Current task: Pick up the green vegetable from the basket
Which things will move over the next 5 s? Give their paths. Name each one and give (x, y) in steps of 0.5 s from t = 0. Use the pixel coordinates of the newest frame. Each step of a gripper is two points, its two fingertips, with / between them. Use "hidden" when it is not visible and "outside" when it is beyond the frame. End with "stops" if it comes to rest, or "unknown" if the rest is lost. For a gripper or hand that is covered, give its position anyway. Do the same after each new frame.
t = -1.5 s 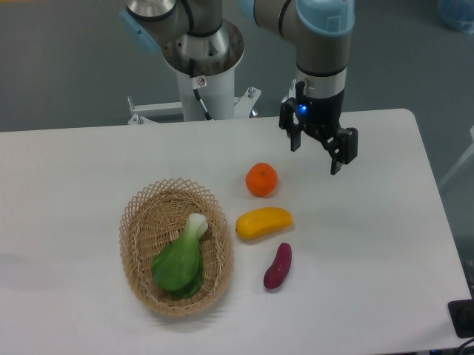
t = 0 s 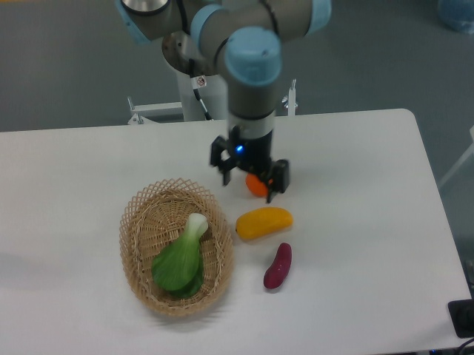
green bok choy: (180, 260) (180, 260) (180, 260) (180, 260) (180, 260) (179, 260) (177, 262) (190, 264) (240, 251) (298, 222) (343, 201)
gripper: (265, 202)/(226, 186) (219, 223)/(180, 210) (210, 238)/(173, 225) (210, 241)/(175, 228) (209, 241)/(175, 226) (203, 240)/(183, 231) (201, 240)/(185, 233) (208, 240)/(193, 232) (271, 228)/(254, 221) (361, 184)/(344, 175) (368, 182)/(351, 173)

